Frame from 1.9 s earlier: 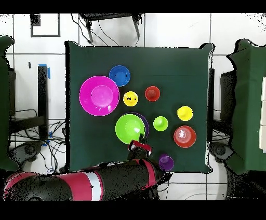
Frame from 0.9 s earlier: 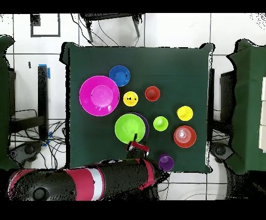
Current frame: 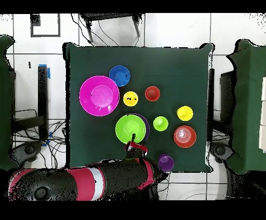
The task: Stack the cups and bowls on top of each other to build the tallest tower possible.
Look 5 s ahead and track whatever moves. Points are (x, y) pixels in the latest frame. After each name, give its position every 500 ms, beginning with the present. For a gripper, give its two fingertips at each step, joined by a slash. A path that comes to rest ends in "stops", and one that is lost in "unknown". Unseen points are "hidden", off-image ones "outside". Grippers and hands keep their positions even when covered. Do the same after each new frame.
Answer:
green bowl: (130, 129) (130, 129) (130, 128) (128, 127) (127, 126) (127, 126) (127, 126) (126, 126) (123, 128) (120, 129) (120, 131)
purple bowl: (133, 129) (133, 129) (133, 129) (131, 128) (130, 128) (130, 128) (130, 128) (130, 127) (126, 126) (123, 127) (123, 127)
gripper: (135, 134)/(142, 137) (135, 134)/(142, 137) (134, 133)/(141, 135) (133, 132)/(141, 134) (133, 130)/(140, 133) (133, 131)/(140, 133) (133, 132)/(140, 134) (132, 131)/(140, 134) (136, 133)/(136, 133) (133, 133)/(133, 133) (133, 135)/(133, 135)

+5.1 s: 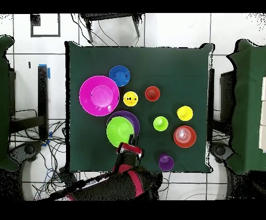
green bowl: (120, 132) (123, 130) (128, 124) (131, 123) (135, 126) (137, 132) (152, 139) (167, 139) (167, 134) (163, 133) (161, 132)
gripper: (133, 135)/(133, 135) (135, 135)/(135, 135) (141, 132)/(141, 132) (141, 133)/(141, 133) (143, 138)/(143, 138) (141, 146)/(141, 146) (154, 156)/(154, 156) (173, 156)/(173, 156) (170, 148)/(170, 148) (165, 146)/(165, 146) (162, 146)/(162, 146)

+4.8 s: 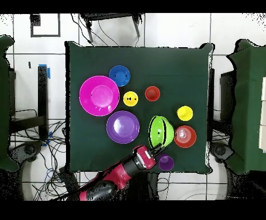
green bowl: (161, 132) (161, 132) (161, 132) (162, 132) (161, 132) (158, 132) (153, 132) (151, 132) (150, 132) (150, 132) (152, 132)
gripper: (163, 146)/(163, 146) (162, 147)/(162, 147) (163, 148)/(163, 148) (163, 147)/(163, 147) (163, 147)/(163, 147) (160, 146)/(160, 146) (154, 145)/(154, 145) (151, 145)/(151, 145) (150, 145)/(150, 145) (151, 145)/(151, 145) (153, 146)/(153, 146)

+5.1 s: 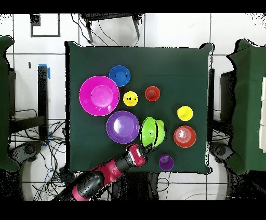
green bowl: (153, 132) (156, 133) (158, 133) (157, 131) (157, 130) (158, 128) (159, 127) (158, 127) (152, 130) (149, 133) (149, 136)
green cup: (158, 127) (158, 127) hidden hidden hidden hidden hidden hidden (162, 128) stops
gripper: (154, 146)/(154, 146) (158, 147)/(158, 147) (161, 147)/(161, 147) (159, 145)/(159, 145) (158, 144)/(158, 144) (160, 140)/(160, 140) (162, 139)/(162, 139) (161, 139)/(161, 139) (154, 142)/(154, 142) (150, 145)/(150, 145) (154, 149)/(154, 149)

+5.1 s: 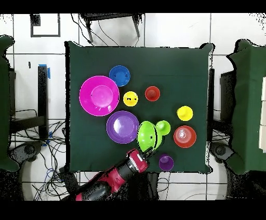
green bowl: (150, 137) (153, 143) (153, 146) (156, 149) (161, 153) (164, 153) (163, 150) (160, 148) (159, 146) (158, 144) (158, 143)
purple cup: (166, 162) (166, 162) (166, 162) (167, 162) (169, 164) (172, 164) (171, 164) (168, 163) (167, 162) stops
gripper: (154, 149)/(154, 149) (156, 153)/(156, 153) (156, 158)/(156, 158) (157, 161)/(157, 161) (162, 165)/(162, 165) (165, 166)/(165, 166) (162, 162)/(162, 162) (160, 161)/(160, 161) (159, 157)/(159, 157) (157, 155)/(157, 155) (157, 155)/(157, 155)

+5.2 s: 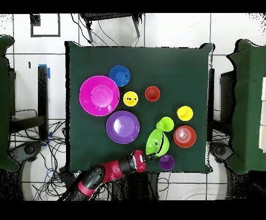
green bowl: (158, 143) (156, 142) (155, 142) (154, 140) (151, 138) (149, 135) (147, 134) (146, 134) (147, 134) (146, 133) (145, 132)
gripper: (157, 155)/(157, 155) (155, 154)/(155, 154) (155, 153)/(155, 153) (152, 152)/(152, 152) (150, 148)/(150, 148) (148, 147)/(148, 147) (146, 147)/(146, 147) (145, 146)/(145, 146) (145, 145)/(145, 145) (143, 143)/(143, 143) (141, 141)/(141, 141)

